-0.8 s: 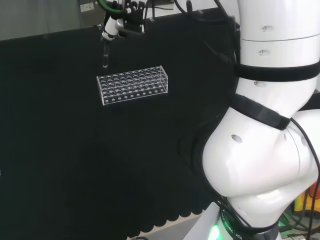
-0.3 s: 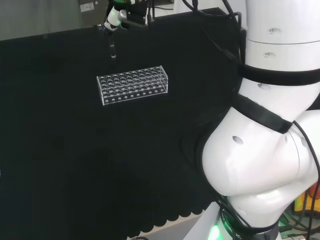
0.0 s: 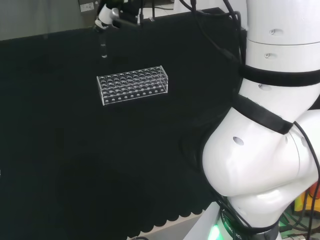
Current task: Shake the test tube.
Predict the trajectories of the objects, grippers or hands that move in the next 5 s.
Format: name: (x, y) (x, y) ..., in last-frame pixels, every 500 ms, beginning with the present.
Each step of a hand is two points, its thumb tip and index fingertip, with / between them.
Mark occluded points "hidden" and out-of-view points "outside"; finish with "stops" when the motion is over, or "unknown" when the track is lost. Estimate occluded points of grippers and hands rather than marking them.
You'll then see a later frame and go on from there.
clear glass test tube: (102, 42) (83, 39) (111, 37) (144, 33) (144, 32) (108, 36) (93, 38) (117, 37) (149, 36) (144, 36) (113, 40)
black and white robot hand: (98, 31)/(102, 27) (79, 28)/(82, 24) (107, 25)/(110, 22) (139, 22)/(142, 18) (139, 21)/(141, 18) (103, 24)/(106, 21) (88, 26)/(91, 23) (112, 26)/(115, 22) (144, 25)/(147, 21) (139, 25)/(142, 21) (108, 28)/(111, 25)

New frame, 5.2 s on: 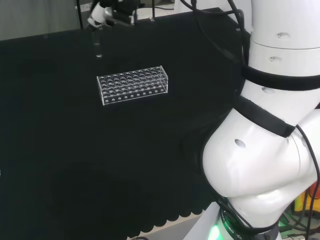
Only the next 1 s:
clear glass test tube: (97, 41) (86, 42) (120, 41)
black and white robot hand: (92, 29)/(95, 26) (81, 29)/(83, 26) (114, 29)/(118, 25)

